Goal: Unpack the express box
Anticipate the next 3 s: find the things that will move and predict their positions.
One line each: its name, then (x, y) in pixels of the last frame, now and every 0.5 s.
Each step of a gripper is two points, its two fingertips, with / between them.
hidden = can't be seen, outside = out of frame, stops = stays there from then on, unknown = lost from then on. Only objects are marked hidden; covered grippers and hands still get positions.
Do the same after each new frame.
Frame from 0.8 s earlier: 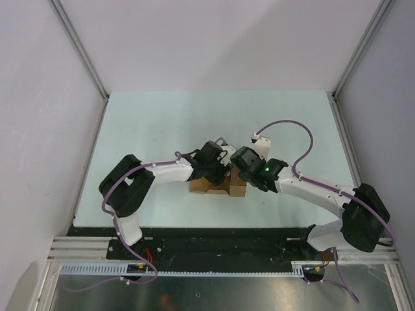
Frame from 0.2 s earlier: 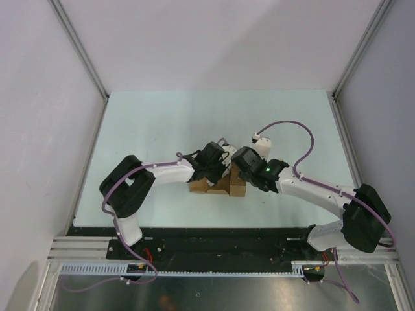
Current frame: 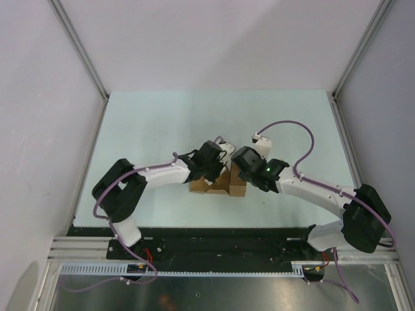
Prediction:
small white bundled cable: (216, 176) (189, 170) (175, 173) (177, 179) stops
robot's left gripper: (217, 174)/(218, 175) (197, 155)/(199, 156) (173, 168)/(176, 167) (168, 176)/(175, 175) (161, 149)/(181, 146) (128, 126)/(154, 121) (111, 122)/(138, 119)
robot's right gripper: (243, 171)/(251, 173) (243, 171)/(251, 173) (244, 163)/(257, 167) (255, 149)/(269, 155) (249, 158)/(265, 161) (262, 144)/(285, 148) (279, 124)/(303, 130)

